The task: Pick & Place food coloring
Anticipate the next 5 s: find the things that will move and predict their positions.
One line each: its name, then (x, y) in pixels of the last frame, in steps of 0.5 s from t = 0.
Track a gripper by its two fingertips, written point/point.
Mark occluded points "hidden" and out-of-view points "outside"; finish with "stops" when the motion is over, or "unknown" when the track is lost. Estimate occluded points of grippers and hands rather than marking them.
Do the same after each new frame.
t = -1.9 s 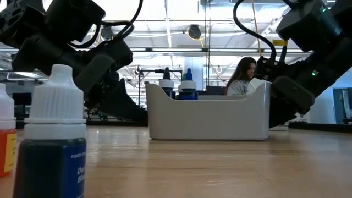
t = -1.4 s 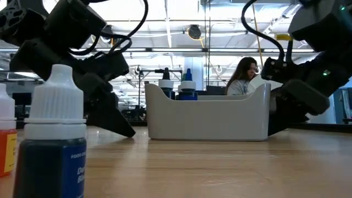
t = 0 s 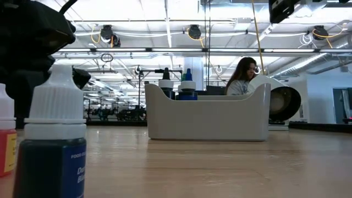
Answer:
robot's left gripper: (69, 134)/(66, 135) (55, 140)/(51, 141) (16, 95)/(7, 94) outside (7, 52)/outside (45, 71)/outside (36, 114)/outside (58, 99)/outside (72, 97)/outside (3, 86)/outside (35, 110)/outside

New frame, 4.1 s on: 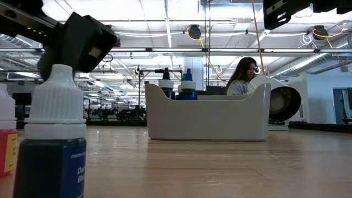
red food coloring bottle: (2, 133) (2, 133) (3, 133) (4, 133) (6, 133) (8, 123) (32, 87) hidden (224, 37) (237, 72) (239, 75)
robot's left gripper: (55, 98)/outside (2, 84)/outside (37, 115)/outside (41, 115)/outside (34, 122)/outside outside (60, 56)/(35, 53) outside (230, 25)/(228, 24) (241, 71)/(239, 72) (241, 75)/(237, 77)

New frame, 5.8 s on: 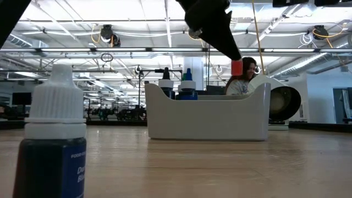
red food coloring bottle: (237, 63) (228, 64) (234, 67) (236, 72) (237, 78) (236, 83) (234, 87) (234, 87) (241, 93) hidden hidden
robot's left gripper: (239, 58)/(239, 59) (232, 55)/(236, 53) (230, 62)/(236, 61) (244, 62)/(248, 62) (234, 63)/(236, 63) (239, 78)/(240, 79) (237, 82)/(237, 84) (238, 81)/(237, 84) (245, 89)/(244, 91) (245, 98)/(244, 100) (248, 92)/(246, 99)

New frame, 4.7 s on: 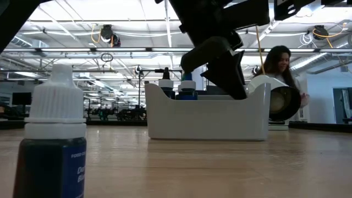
dark blue food coloring bottle: (53, 141) (53, 141) (53, 141) (53, 141) (53, 141) (53, 141) (54, 141) (54, 141) (54, 141) (135, 49) (189, 40)
robot's left gripper: (247, 98)/(245, 102) (243, 57)/(241, 64) outside outside outside outside outside (26, 114)/(14, 115) (14, 119)/(0, 119) (5, 121)/outside outside
robot's right gripper: outside outside outside outside outside outside outside/(49, 64) outside/(46, 150) outside/(29, 140) (68, 35)/(75, 45) (196, 7)/(197, 8)

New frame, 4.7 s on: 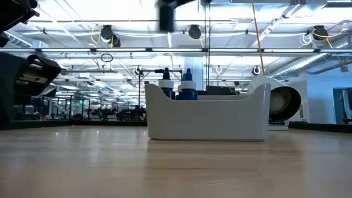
dark blue food coloring bottle: (167, 12) (204, 59) (227, 86) hidden hidden hidden hidden hidden hidden hidden hidden
robot's left gripper: outside outside outside outside outside outside outside outside outside (10, 128)/outside outside
robot's right gripper: (153, 3)/(154, 7) (219, 53)/(220, 53) (224, 88)/(225, 88) (227, 94)/(228, 94) (233, 100)/(234, 100) (231, 105)/(232, 105) (230, 105)/(232, 105) (221, 32)/(222, 36) outside (290, 10)/(290, 10) (293, 13)/(293, 13)

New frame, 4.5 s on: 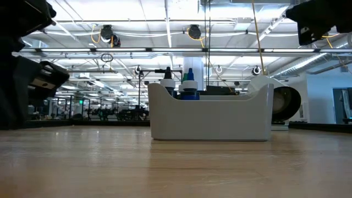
orange-red food coloring bottle: hidden hidden hidden (5, 161) (12, 162) (18, 163) stops
robot's left gripper: (10, 128)/outside outside outside outside outside (19, 100)/outside (36, 108)/outside (56, 107)/outside (60, 102)/outside (55, 148)/outside (75, 154)/outside
robot's right gripper: (290, 10)/(290, 10) (293, 13)/(293, 13) (293, 13)/(293, 13) (293, 13)/(293, 13) (293, 14)/(293, 14) (293, 17)/(293, 17) stops

